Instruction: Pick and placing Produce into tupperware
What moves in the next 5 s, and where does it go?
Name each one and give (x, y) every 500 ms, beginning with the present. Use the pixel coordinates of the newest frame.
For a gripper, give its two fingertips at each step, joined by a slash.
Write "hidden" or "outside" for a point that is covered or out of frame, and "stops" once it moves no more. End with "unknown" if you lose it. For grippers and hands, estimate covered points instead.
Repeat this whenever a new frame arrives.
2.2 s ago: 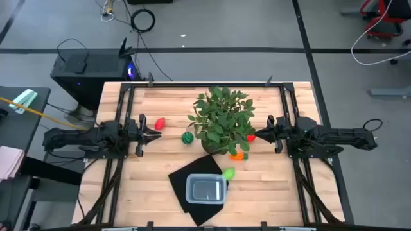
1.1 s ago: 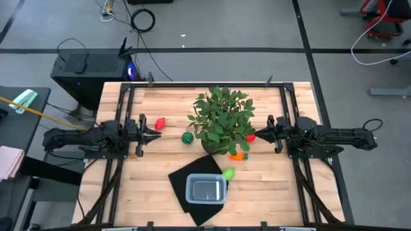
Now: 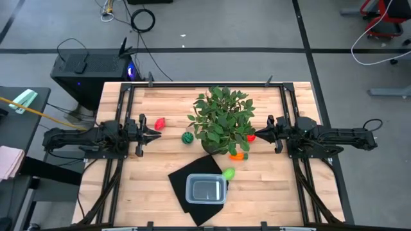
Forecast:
robot's left gripper: (161, 133)/(161, 136) (161, 133)/(161, 136) (161, 133)/(161, 136) (161, 133)/(161, 136) (161, 133)/(161, 136) (161, 133)/(161, 136) (161, 133)/(161, 136) (161, 133)/(161, 136) (161, 133)/(161, 135) (161, 132)/(161, 134) (151, 119)/(151, 121)
robot's right gripper: (254, 134)/(254, 133) (254, 134)/(254, 133) (254, 134)/(254, 133) (254, 134)/(254, 133) (254, 134)/(254, 133) (254, 134)/(254, 133) (254, 134)/(254, 133) (254, 134)/(254, 132) (254, 133)/(254, 133) (254, 133)/(254, 133) (258, 121)/(257, 120)

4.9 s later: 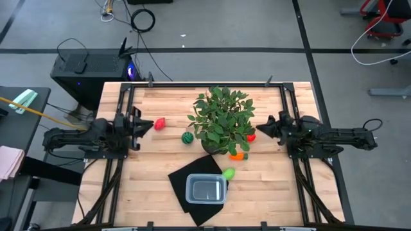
robot's left gripper: (153, 121)/(153, 123) (140, 109)/(141, 111) (137, 104)/(136, 106) (136, 102)/(136, 105) (134, 93)/(137, 96) (137, 95)/(143, 99) (145, 105)/(154, 113) stops
robot's right gripper: (256, 126)/(256, 125) (263, 110)/(262, 110) (280, 96)/(279, 96) (284, 84)/(284, 83) (291, 89)/(291, 88) (293, 87)/(294, 86) (290, 100)/(293, 93) (276, 131)/(282, 120) (257, 143)/(262, 131) (252, 140)/(257, 127) (246, 141)/(250, 128)

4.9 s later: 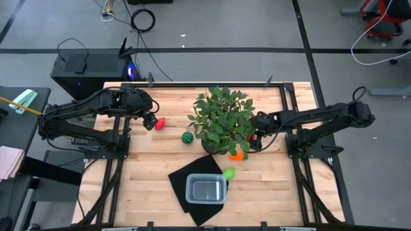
red toy tomato: (250, 137) (250, 137) (250, 137) (251, 137) (253, 136) (257, 137) (267, 155) (272, 173) (252, 181) (226, 186) (211, 187)
robot's right gripper: (247, 141)/(251, 127) (246, 145)/(249, 131) (246, 143)/(249, 130) (247, 141)/(249, 131) (250, 137)/(253, 127) (252, 140)/(254, 130) (266, 164)/(264, 153) (275, 185)/(270, 172) (240, 197)/(239, 181) (211, 194)/(213, 179) (207, 195)/(209, 180)

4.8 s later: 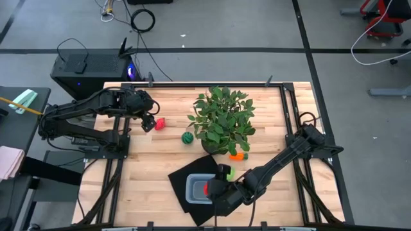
robot's right gripper: (208, 196)/(210, 182) (208, 190)/(211, 176) (208, 191)/(211, 178) (207, 194)/(210, 181) (208, 193)/(211, 180) (208, 194)/(211, 182) (209, 193)/(213, 181) (210, 194)/(214, 181) (210, 193)/(214, 180) (219, 184)/(225, 172) (244, 182)/(252, 173)

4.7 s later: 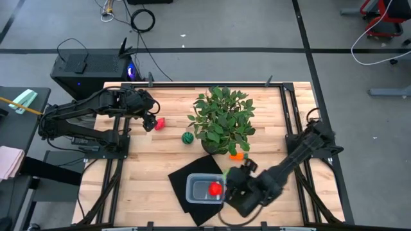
robot's right gripper: (227, 185)/(233, 174) (252, 180)/(261, 173) (248, 175)/(256, 170) (253, 156)/(261, 152) (258, 152)/(263, 144) (250, 156)/(252, 145) (243, 159)/(244, 149) (241, 161)/(242, 151) (239, 161)/(239, 152) (239, 161)/(240, 153) (243, 162)/(244, 155)

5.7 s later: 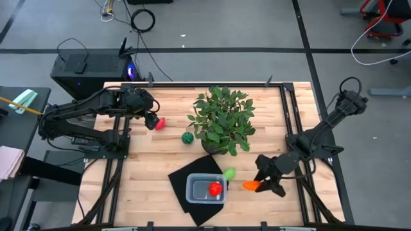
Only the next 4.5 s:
orange toy carrot: (253, 185) (239, 205) (213, 207) (207, 200) (205, 192) (208, 193) (208, 193) hidden (204, 194) (202, 191)
robot's right gripper: (255, 191)/(253, 184) (241, 211)/(239, 201) (214, 216)/(213, 205) (209, 201)/(211, 192) (208, 197)/(210, 188) (212, 198)/(214, 189) (214, 200)/(216, 191) (216, 200)/(218, 191) (215, 200)/(218, 190) (226, 195)/(229, 186)

